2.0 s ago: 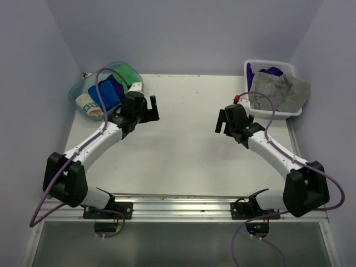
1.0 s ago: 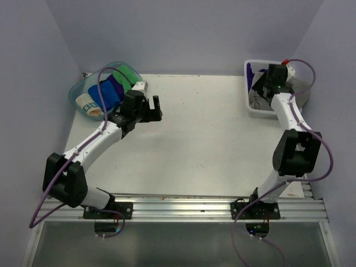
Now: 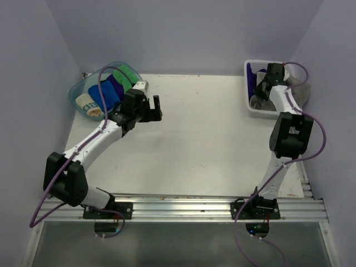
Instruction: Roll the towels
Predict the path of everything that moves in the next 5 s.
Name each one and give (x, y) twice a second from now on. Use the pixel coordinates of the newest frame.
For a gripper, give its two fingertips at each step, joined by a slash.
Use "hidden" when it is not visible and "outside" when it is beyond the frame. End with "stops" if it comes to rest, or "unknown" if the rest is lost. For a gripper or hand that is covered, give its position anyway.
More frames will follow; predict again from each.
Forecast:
grey towel: (279, 93) (276, 93) (268, 69) (226, 108) (214, 120) (214, 120) (214, 120) (201, 101) (201, 103) (199, 100) (188, 85)
robot's left gripper: (143, 115)/(161, 114) (142, 115)/(160, 114) (139, 110)/(158, 108) (110, 104)/(129, 97) (149, 130)/(166, 128) (167, 149)/(182, 145) (176, 142)/(176, 142) (149, 91)/(149, 91) (143, 91)/(143, 91) (143, 92)/(143, 92) (114, 63)/(114, 63)
robot's right gripper: (257, 94)/(257, 95) (268, 82)/(269, 82) (272, 37)/(273, 37) (176, 100)/(181, 99) (208, 109)/(217, 110) (213, 114)/(224, 116) (216, 117)/(227, 119) (227, 114)/(242, 118) (229, 117)/(241, 128) (227, 107)/(227, 108) (236, 60)/(236, 60)

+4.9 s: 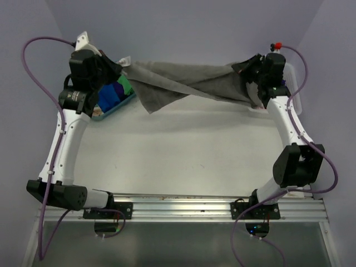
grey towel: (188, 84) (186, 90) (191, 106) (182, 116) (170, 120) (170, 120) (171, 120) (164, 110) (174, 106) (184, 114) (176, 159)
robot's left gripper: (121, 67)/(121, 67) (95, 70)/(95, 70) (99, 75)/(99, 75) (108, 101)/(108, 101) (106, 101)/(106, 101) (107, 102)/(107, 102) (108, 103)/(108, 103) (92, 87)/(92, 87) (78, 71)/(78, 71) (51, 70)/(51, 70) (53, 97)/(53, 97)
robot's right gripper: (234, 67)/(234, 67) (243, 76)/(243, 76) (236, 69)/(238, 71) (220, 115)/(230, 119) (227, 141)/(237, 146) (227, 141)/(233, 144) (230, 142)/(230, 142) (254, 104)/(254, 104) (277, 86)/(277, 86) (326, 107)/(326, 108) (317, 128)/(317, 128)

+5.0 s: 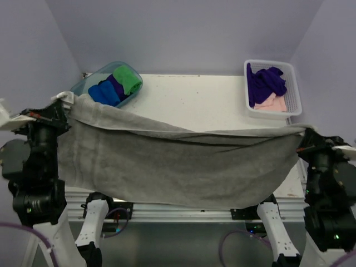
grey towel: (175, 161) (179, 151) (179, 149) (179, 151) (179, 153) (179, 156) (179, 156) (179, 157) (180, 158) stops
robot's left gripper: (58, 98)/(58, 98) (104, 129)/(104, 129) (106, 121)/(106, 121) (105, 127)/(105, 127) (100, 133)/(100, 133) (100, 145)/(100, 145) (101, 149)/(101, 149) (101, 151)/(101, 151) (100, 154)/(100, 154) (101, 157)/(101, 157) (95, 164)/(108, 151)
robot's right gripper: (311, 127)/(311, 127) (257, 131)/(257, 131) (256, 118)/(256, 118) (253, 146)/(253, 146) (261, 150)/(261, 150) (259, 158)/(259, 158) (260, 160)/(260, 160) (261, 161)/(261, 162) (262, 164)/(262, 164) (263, 165)/(263, 165) (256, 158)/(266, 168)

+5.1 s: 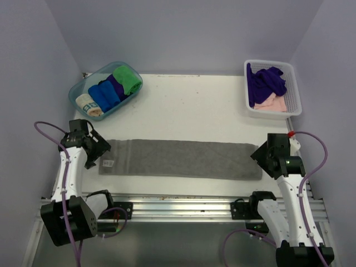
grey towel: (180, 160) (180, 160) (180, 159) (181, 158) (181, 157) (181, 157) (175, 158) (166, 160) (166, 161) (167, 161) (173, 159)
robot's left gripper: (96, 163)/(108, 150) (119, 151)/(128, 146) (117, 146)/(126, 140) (114, 140)/(123, 134) (109, 143)/(116, 137) (118, 139)/(126, 133) (111, 150)/(119, 144) (101, 148)/(109, 141) stops
robot's right gripper: (255, 157)/(266, 168) (242, 153)/(242, 153) (253, 147)/(253, 147) (256, 145)/(256, 145) (254, 151)/(254, 151) (252, 155)/(252, 155) (235, 152)/(235, 152) (233, 150)/(241, 154) (234, 163)/(245, 168) (238, 163)/(249, 169) (238, 167)/(243, 170)

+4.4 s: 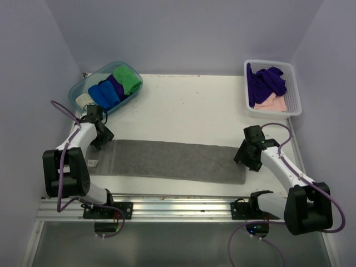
grey towel: (166, 161) (172, 160) (178, 158) (197, 150) (197, 148) (197, 148) (196, 148) (198, 148) (204, 150) (208, 152) (201, 152)
robot's left gripper: (101, 148)/(109, 141) (101, 148)/(109, 140) (107, 150)/(115, 143) (139, 148)/(148, 143) (140, 138)/(149, 134) (133, 139)/(142, 135) (129, 141)/(138, 137) (128, 149)/(138, 145) (149, 145)/(159, 143) (140, 140)/(150, 137) (139, 148)/(146, 146)
robot's right gripper: (238, 162)/(249, 168) (236, 166)/(245, 171) (246, 163)/(246, 164) (270, 139)/(270, 139) (257, 127)/(258, 127) (256, 126)/(256, 126) (253, 127)/(254, 127) (260, 131)/(260, 131) (275, 138)/(275, 139) (267, 135)/(267, 135) (238, 130)/(238, 130)

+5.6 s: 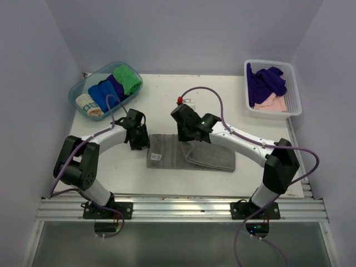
grey towel: (192, 152) (190, 152) (189, 152) (187, 152) (186, 152) (186, 152) (186, 152) (186, 152) (184, 151) (188, 152) (191, 152)
robot's left gripper: (142, 149)/(149, 146) (142, 149)/(149, 146) (142, 148)/(150, 146) (143, 148)/(150, 146) (142, 148)/(150, 146) (133, 142)/(143, 139) (148, 138)/(158, 137) (152, 140)/(152, 140) (143, 141)/(155, 140) (149, 145)/(155, 144) (155, 147)/(162, 146)
robot's right gripper: (182, 136)/(182, 136) (170, 138)/(170, 138) (164, 142)/(164, 142) (159, 146)/(159, 146) (153, 148)/(162, 145) (208, 137)/(214, 137) (210, 140)/(216, 140) (211, 138)/(222, 140) (214, 149)/(225, 151) (217, 149)/(218, 149) (224, 147)/(235, 149)

